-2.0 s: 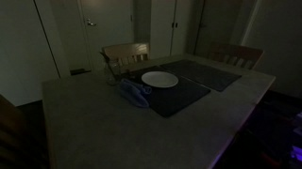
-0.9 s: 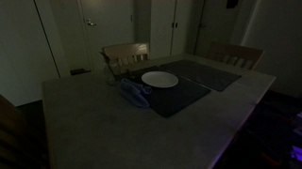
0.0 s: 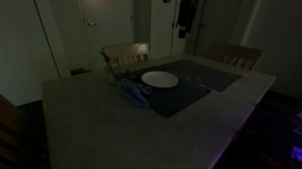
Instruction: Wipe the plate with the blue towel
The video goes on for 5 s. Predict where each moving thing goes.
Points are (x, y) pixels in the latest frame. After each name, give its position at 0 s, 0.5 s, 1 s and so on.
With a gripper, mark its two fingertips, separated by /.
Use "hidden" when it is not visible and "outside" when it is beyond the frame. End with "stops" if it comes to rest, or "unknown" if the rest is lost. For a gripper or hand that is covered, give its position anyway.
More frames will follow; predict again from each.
blue towel: (134, 93) (134, 93) (134, 93) (134, 93) (135, 93) (137, 91) (147, 81) (158, 71) (165, 64) (162, 68) (160, 71)
gripper: (186, 32)/(181, 37) (164, 44)/(158, 50) (144, 61)/(138, 69) (140, 75)/(133, 85) (142, 84)/(135, 94) (144, 86)/(141, 90) (159, 69)/(159, 69) (166, 50)/(166, 50) (170, 53)/(170, 53) (168, 54)/(168, 54) (165, 62)/(165, 63)

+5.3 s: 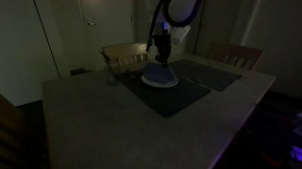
blue towel: (159, 73) (165, 74) (170, 75) (165, 78) (159, 80) (154, 79) (154, 75) (161, 77) (165, 80) (161, 81) (153, 80)
gripper: (165, 66)/(165, 67) (166, 65)/(166, 66) (177, 71)/(177, 71) (172, 80)/(171, 80) (163, 82)/(162, 83) (157, 80)/(156, 80) (159, 77)/(158, 77) (166, 78)/(166, 78) (175, 83)/(174, 83) (166, 85)/(166, 85) (158, 83)/(158, 83)

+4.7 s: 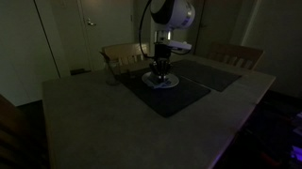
blue towel: (158, 81) (152, 79) (152, 78) (157, 78) (161, 77) (157, 77) (152, 78) (151, 77) (157, 74) (162, 78) (161, 80)
gripper: (162, 84)/(161, 84) (157, 82)/(157, 82) (157, 81)/(157, 81) (163, 77)/(162, 77) (171, 80)/(171, 80) (168, 84)/(167, 84) (158, 83)/(158, 83) (157, 79)/(157, 79) (165, 77)/(165, 77) (171, 81)/(171, 81) (168, 86)/(168, 86)

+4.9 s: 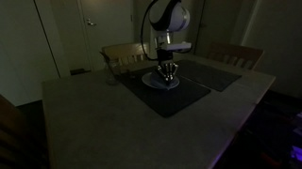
blue towel: (163, 80) (154, 81) (146, 79) (137, 81) (134, 90) (134, 100) stops
gripper: (170, 85)/(169, 85) (161, 85)/(160, 85) (150, 76)/(150, 76) (140, 70)/(139, 70) (140, 80)/(139, 80) (142, 94)/(141, 94) (143, 75)/(136, 78) (148, 66)/(136, 70) (146, 75)/(134, 79) (143, 88)/(130, 95) (142, 94)/(132, 100)

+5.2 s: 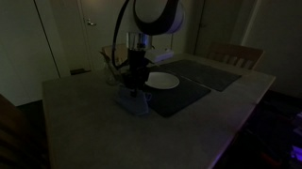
blue towel: (134, 100) (143, 90) (146, 73) (156, 68) (162, 76) (163, 79) (158, 81) (158, 80) (159, 79) (159, 79) (156, 80)
gripper: (140, 92)/(134, 96) (146, 81)/(145, 82) (147, 63)/(146, 64) (158, 60)/(158, 60) (166, 73)/(166, 73) (167, 79)/(167, 79) (162, 82)/(162, 82) (158, 84)/(157, 84) (158, 81)/(158, 82) (166, 79)/(165, 79) (162, 82)/(162, 82)

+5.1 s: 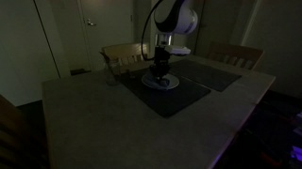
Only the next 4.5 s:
blue towel: (156, 81) (156, 81) (155, 81) (154, 81) (152, 81) (143, 79) (136, 81) (137, 92) (140, 98) (141, 98)
gripper: (160, 83)/(159, 84) (160, 85)/(159, 85) (166, 80)/(165, 80) (162, 82)/(161, 82) (157, 85)/(156, 85) (149, 76)/(148, 76) (137, 72)/(137, 72) (140, 84)/(139, 84) (146, 96)/(146, 97) (144, 79)/(140, 83)

